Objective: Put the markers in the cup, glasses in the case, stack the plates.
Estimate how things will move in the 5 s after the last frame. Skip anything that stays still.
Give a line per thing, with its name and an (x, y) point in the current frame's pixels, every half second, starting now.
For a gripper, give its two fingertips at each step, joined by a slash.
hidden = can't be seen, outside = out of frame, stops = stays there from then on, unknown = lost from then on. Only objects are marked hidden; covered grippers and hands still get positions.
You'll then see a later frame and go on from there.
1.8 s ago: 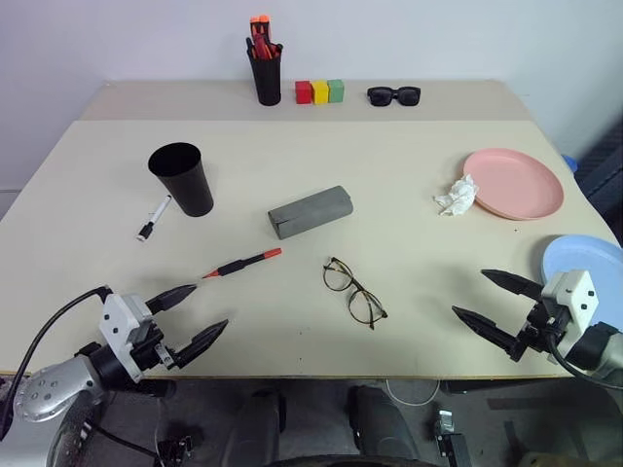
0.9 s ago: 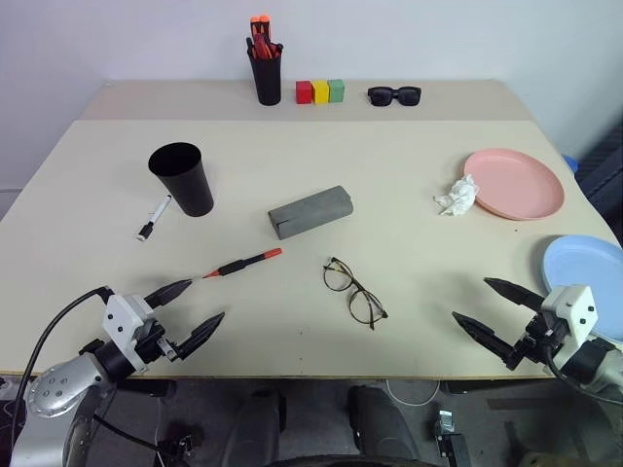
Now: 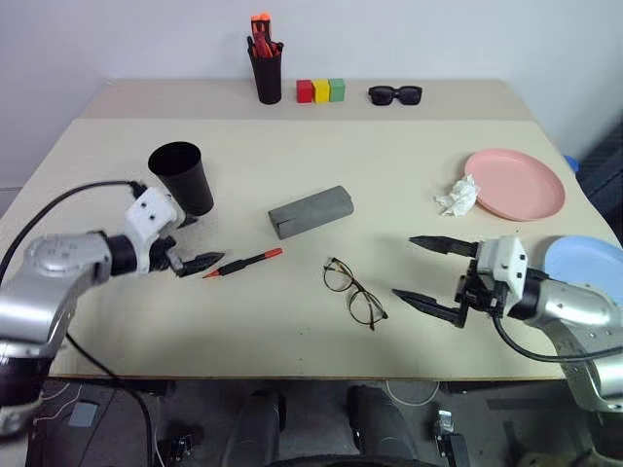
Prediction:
red and black marker: (242, 264) (242, 264) (241, 259) (253, 179) (166, 119) (145, 104) hidden (192, 175) stops
left gripper: (199, 219)/(226, 254) (231, 244)/(245, 280) (236, 253)/(243, 265) (251, 177)/(257, 183) (164, 123)/(171, 124) (142, 108)/(150, 108) (153, 120)/(188, 117) (97, 154)/(144, 147) (98, 201)/(140, 201) (134, 220)/(154, 225) (121, 178)/(129, 180)
right gripper: (409, 239)/(392, 289) (396, 237)/(384, 287) (391, 237)/(378, 285) (388, 217)/(370, 263) (377, 201)/(356, 245) (372, 197)/(351, 241) (377, 200)/(356, 243) (367, 208)/(350, 254) (348, 207)/(335, 259) (346, 207)/(334, 258) (354, 201)/(339, 250)

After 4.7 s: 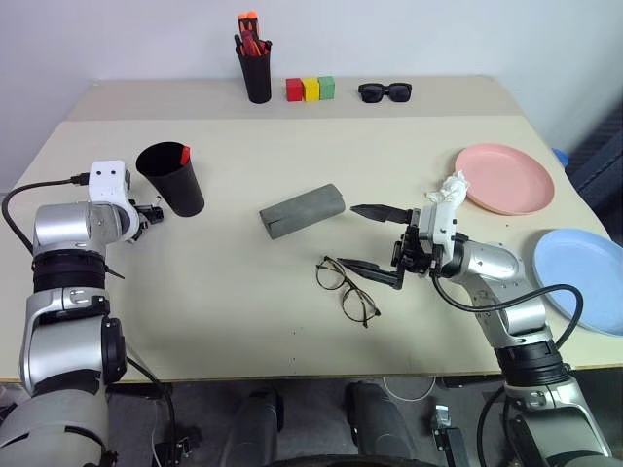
white marker with black cap: (145, 218) hidden hidden (106, 49) (153, 85) (167, 110) (164, 125) hidden hidden hidden hidden
left gripper: (138, 221)/(146, 224) (110, 150)/(118, 151) (81, 78)/(89, 79) (105, 45)/(115, 44) (151, 89)/(160, 88) (164, 116)/(173, 116) (147, 126)/(172, 128) (189, 132)/(231, 144) (289, 168)/(314, 191) (300, 203)/(317, 229) (297, 225)/(315, 248)
right gripper: (349, 208)/(337, 259) (357, 196)/(341, 244) (365, 184)/(344, 230) (377, 173)/(351, 216) (391, 177)/(363, 218) (396, 180)/(367, 220) (394, 183)/(366, 223) (403, 190)/(372, 228) (424, 213)/(389, 245) (435, 227)/(398, 256) (431, 220)/(394, 249)

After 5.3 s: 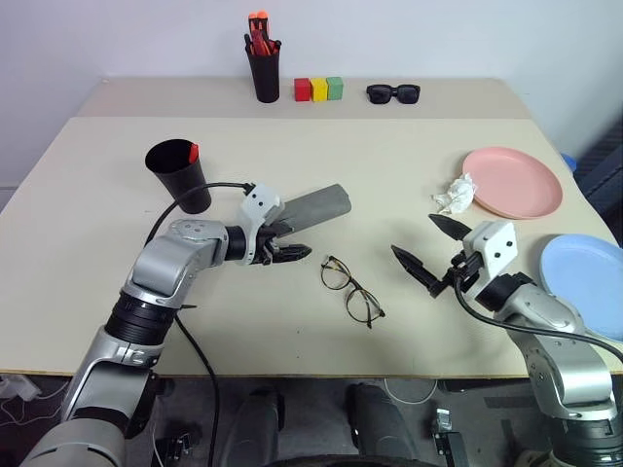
left gripper: (294, 229)/(312, 250) (285, 214)/(307, 233) (284, 197)/(307, 214) (272, 194)/(297, 204) (275, 197)/(288, 195) (276, 194)/(281, 185) (266, 188)/(269, 178) (260, 188)/(264, 176) (268, 185)/(275, 161) (287, 126)/(294, 95) (281, 169)/(289, 145)

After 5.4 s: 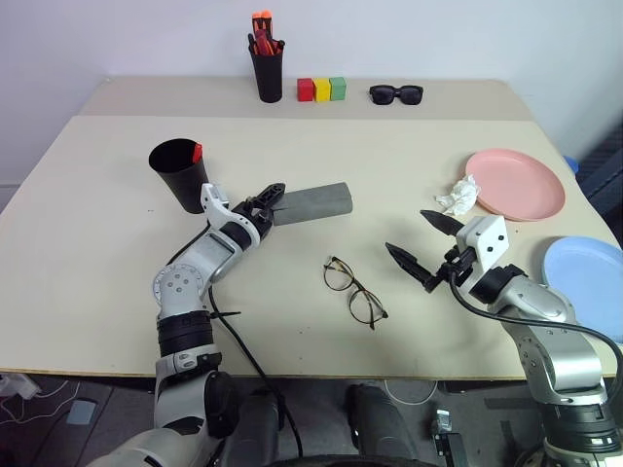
tortoiseshell eyeglasses: (353, 291) (353, 291) (353, 291) (353, 291) (353, 291) (353, 291) (349, 295) (348, 276) (339, 205) (317, 167) (299, 166)
left gripper: (276, 202)/(285, 184) (281, 196)/(291, 170) (293, 157)/(298, 134) (333, 200)/(346, 214) (288, 228)/(294, 266) (262, 258)/(261, 300) (264, 270)/(262, 314) (270, 267)/(271, 312) (272, 262)/(278, 305) (266, 254)/(281, 292) (258, 243)/(281, 275)
right gripper: (420, 211)/(386, 243) (421, 211)/(386, 242) (421, 216)/(386, 246) (413, 237)/(382, 267) (393, 263)/(370, 295) (372, 274)/(355, 309) (354, 288)/(346, 309) (349, 275)/(347, 282) (341, 208)/(340, 215) (318, 173)/(319, 179) (299, 171)/(300, 177)

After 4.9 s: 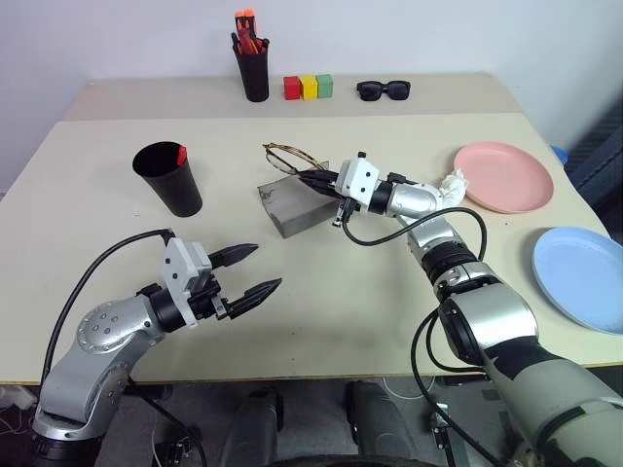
gray glasses case: (305, 200) (305, 200) (305, 200) (305, 200) (309, 200) (321, 200) (333, 200) (329, 221) (317, 232) stops
tortoiseshell eyeglasses: (298, 167) (336, 182) (382, 201) (396, 251) (393, 274) (398, 272) (402, 270) (404, 279) (407, 287) stops
left gripper: (259, 246)/(282, 278) (258, 240)/(281, 271) (259, 236)/(281, 267) (262, 223)/(281, 254) (273, 217)/(286, 245) (294, 221)/(304, 238) (316, 224)/(322, 231) (307, 238)/(312, 253) (296, 245)/(301, 270) (304, 244)/(308, 277) (285, 278)/(282, 315)
right gripper: (298, 173)/(299, 179) (336, 187)/(335, 193) (382, 206)/(380, 212) (400, 245)/(395, 258) (401, 255)/(392, 276) (412, 246)/(398, 269) (422, 236)/(403, 263) (425, 244)/(404, 270) (424, 254)/(404, 280) (415, 269)/(398, 293) (408, 274)/(395, 294)

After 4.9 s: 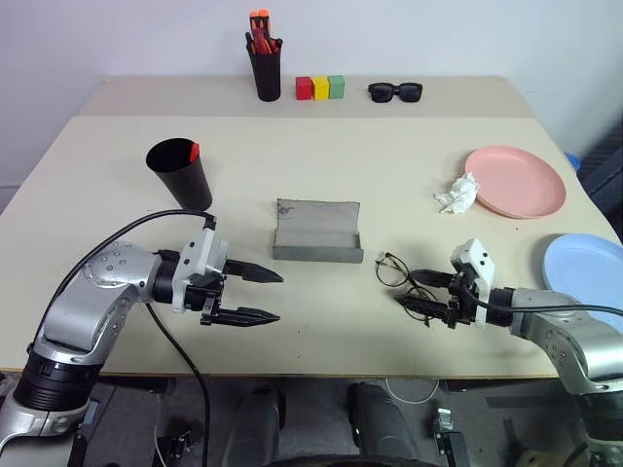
tortoiseshell eyeglasses: (407, 287) (411, 277) (373, 199) (325, 205) (313, 229) (314, 247) stops
left gripper: (284, 280)/(280, 318) (287, 268)/(287, 305) (281, 266)/(287, 301) (265, 278)/(274, 312) (260, 278)/(271, 313) (259, 275)/(271, 308) (262, 274)/(274, 308) (266, 271)/(277, 306) (266, 273)/(276, 306) (258, 280)/(269, 312) (258, 279)/(270, 311)
right gripper: (408, 274)/(393, 297) (408, 274)/(404, 281) (371, 201)/(367, 210) (322, 207)/(318, 216) (312, 230)/(309, 239) (319, 209)/(307, 250) (330, 189)/(315, 230) (363, 212)/(349, 256) (359, 236)/(348, 280) (355, 224)/(341, 265) (356, 210)/(340, 251)

